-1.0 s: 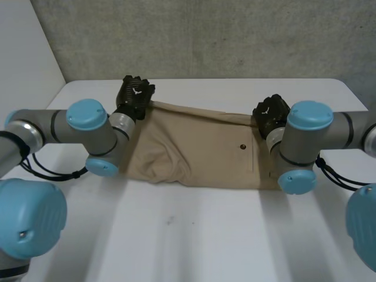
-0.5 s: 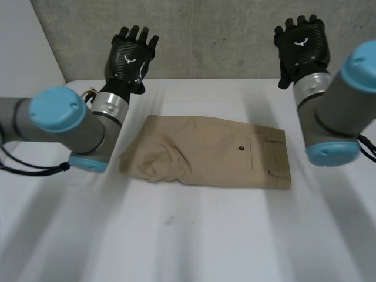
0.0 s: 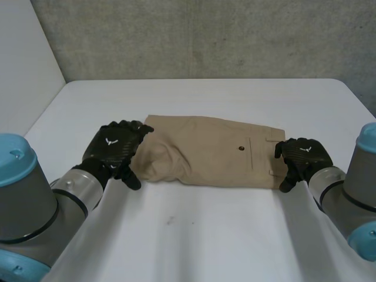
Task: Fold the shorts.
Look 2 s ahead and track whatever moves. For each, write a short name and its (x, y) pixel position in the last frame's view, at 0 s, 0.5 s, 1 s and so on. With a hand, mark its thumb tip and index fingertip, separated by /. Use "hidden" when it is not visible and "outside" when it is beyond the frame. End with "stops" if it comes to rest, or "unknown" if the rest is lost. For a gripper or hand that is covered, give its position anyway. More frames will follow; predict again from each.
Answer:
khaki shorts: (206, 153) (207, 151) (226, 157) (223, 159) (220, 164)
left robot hand: (137, 187)/(152, 129) (139, 190)/(154, 133) (137, 190)/(152, 132) (151, 186)/(165, 131) (188, 178)/(202, 130)
right robot hand: (283, 189)/(277, 156) (281, 173)/(278, 160) (262, 144)/(250, 121) (219, 160)/(199, 130) (235, 168)/(218, 128)

